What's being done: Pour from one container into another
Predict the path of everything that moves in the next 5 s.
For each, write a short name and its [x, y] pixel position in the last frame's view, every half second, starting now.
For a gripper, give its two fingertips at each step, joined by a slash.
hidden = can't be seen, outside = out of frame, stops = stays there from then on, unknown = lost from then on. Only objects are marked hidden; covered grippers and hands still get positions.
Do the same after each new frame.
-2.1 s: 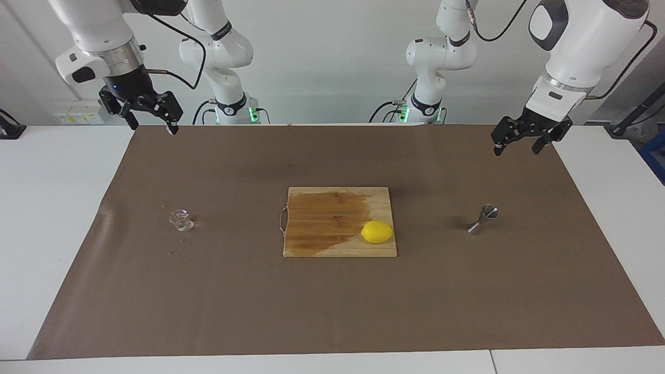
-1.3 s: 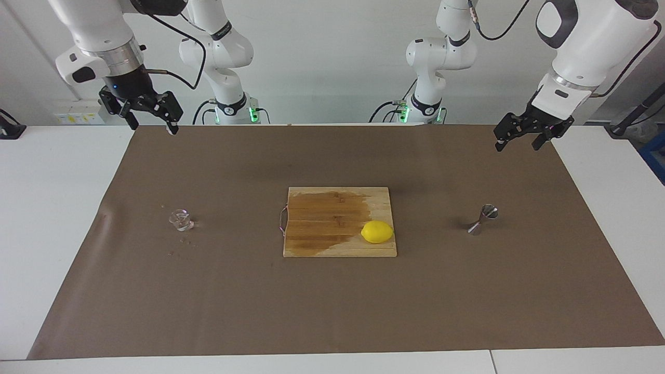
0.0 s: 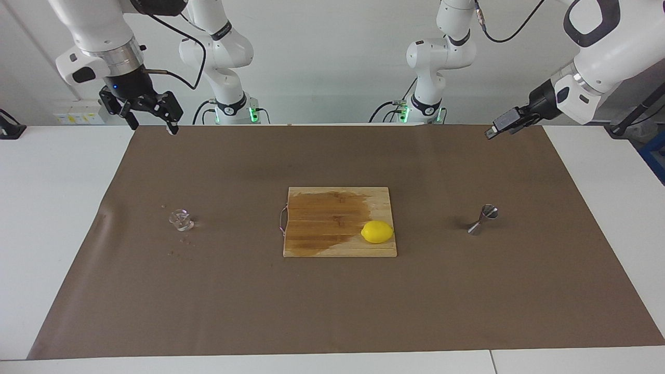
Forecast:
robot's left gripper: [486, 129]/[495, 117] [488, 136]/[489, 119] [484, 152]/[483, 130] [489, 159]/[483, 134] [500, 183]/[490, 156] [504, 195]/[492, 167] [501, 204]/[489, 175] [503, 206]/[490, 177] [495, 225]/[484, 197] [500, 228]/[489, 201] [507, 228]/[495, 201]

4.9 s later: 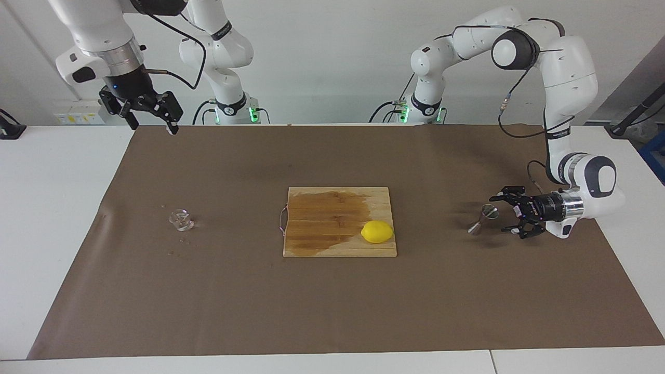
metal jigger: [482, 219] [482, 219] [482, 219] [482, 219] [482, 219] [482, 219] [482, 219] [482, 219] [483, 219] [478, 221] [455, 220]
robot's left gripper: [505, 228]/[494, 201] [501, 229]/[490, 201] [499, 225]/[489, 197] [494, 223]/[486, 195] [492, 225]/[485, 197] [492, 225]/[485, 198] [492, 226]/[484, 202] [490, 225]/[485, 206] [490, 222]/[485, 208] [487, 223]/[482, 208] [457, 220]/[453, 205]

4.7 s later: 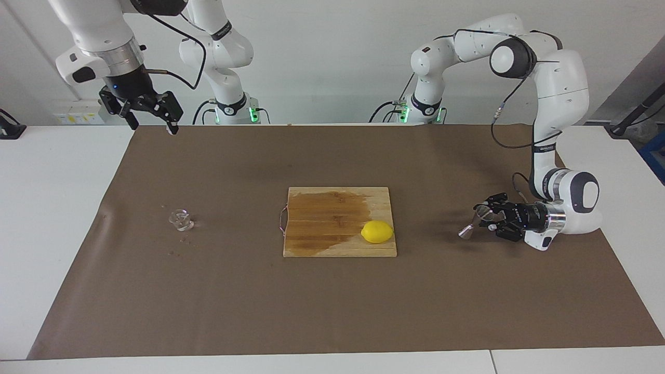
metal jigger: [475, 222] [439, 219] [402, 215] [364, 212] [344, 211] stops
robot's left gripper: [482, 223]/[477, 208] [432, 216]/[428, 201] [373, 216]/[370, 201] [344, 212]/[342, 197] [345, 213]/[342, 199] [344, 217]/[341, 204] [345, 219]/[341, 204] [351, 225]/[344, 199] [379, 229]/[370, 203] [462, 210]/[450, 185] [514, 194]/[507, 174]
robot's right gripper: [137, 127]/[174, 131] [137, 127]/[174, 131] [137, 127]/[174, 131] [137, 127]/[174, 131] [137, 127]/[174, 131] [137, 127]/[174, 131] [137, 127]/[174, 131] [137, 127]/[174, 131] [137, 127]/[174, 131] [142, 130]/[181, 132] [132, 165]/[166, 148]

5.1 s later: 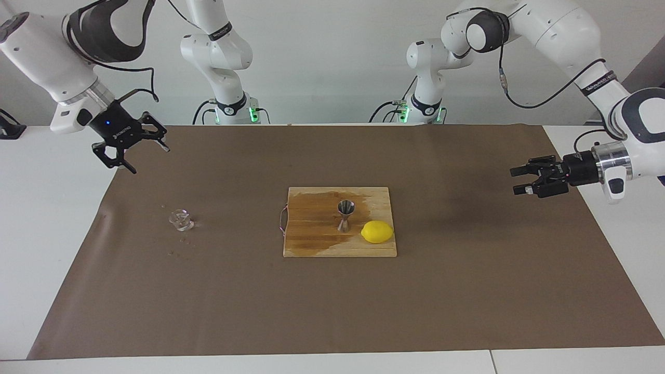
small clear glass: [182, 220] [182, 220] [182, 220] [182, 220] [182, 220] [182, 220] [182, 220] [183, 220] [184, 221] [190, 217] [221, 213]
robot's left gripper: [516, 190]/[512, 173] [515, 165]/[533, 158] [500, 144]/[533, 142] [499, 154]/[533, 155] [482, 155]/[514, 157] [481, 153]/[512, 155] [486, 154]/[517, 155] [489, 155]/[523, 156] [483, 149]/[516, 150] [485, 146]/[518, 147] [495, 138]/[529, 138]
robot's right gripper: [135, 169]/[166, 150] [145, 194]/[166, 169] [155, 218]/[170, 192] [168, 226]/[179, 200] [171, 230]/[182, 204] [175, 233]/[186, 207] [177, 233]/[188, 208] [181, 231]/[189, 213] [186, 232]/[192, 218] [201, 222]/[207, 207] [232, 226]/[239, 210]

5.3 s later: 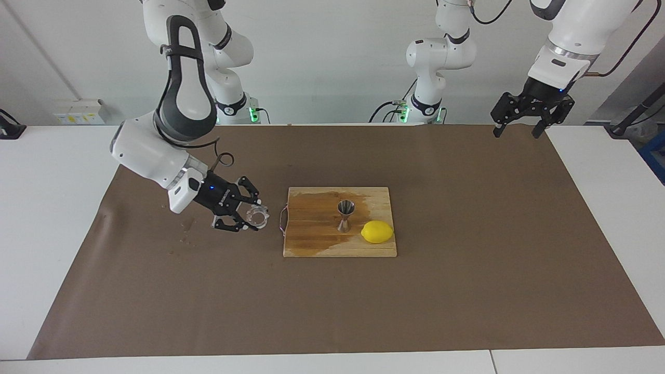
small clear glass: [257, 216] [287, 210] [318, 197] [329, 192] [332, 193] [332, 193] [334, 192] [337, 194] [339, 198] stops
robot's left gripper: [500, 133]/[537, 134] [502, 133]/[538, 133] [489, 119]/[523, 119] [484, 111]/[517, 111] stops
robot's right gripper: [260, 229]/[268, 213] [293, 220]/[301, 205] [311, 211]/[321, 197] [323, 205]/[332, 193] [327, 205]/[336, 194] [324, 205]/[333, 193] [327, 202]/[336, 191] [329, 203]/[338, 192] stops

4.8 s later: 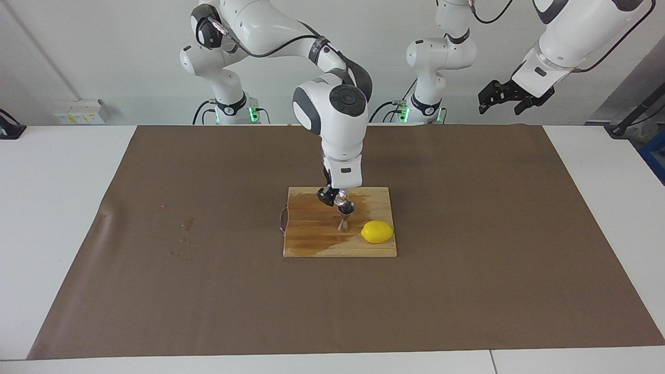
small clear glass: [342, 199] [342, 200] [343, 202] [343, 203] [343, 204] [343, 204] [343, 204] [344, 204] [344, 204] [308, 203] [228, 204]
robot's left gripper: [484, 111]/[517, 111] [484, 111]/[517, 111] [484, 111]/[517, 111] [484, 111]/[517, 111] [484, 111]/[517, 111] [484, 111]/[517, 111] [484, 111]/[517, 111] [485, 111]/[518, 111] [499, 125]/[533, 125] [509, 133]/[545, 132] [511, 134]/[548, 132]
robot's right gripper: [331, 204]/[340, 194] [331, 205]/[340, 194] [331, 207]/[341, 196] [331, 207]/[341, 196] [332, 209]/[342, 198] [331, 208]/[341, 197] [331, 206]/[341, 195] [332, 206]/[342, 195] [332, 205]/[343, 194] [304, 209]/[314, 194] [218, 222]/[226, 206]

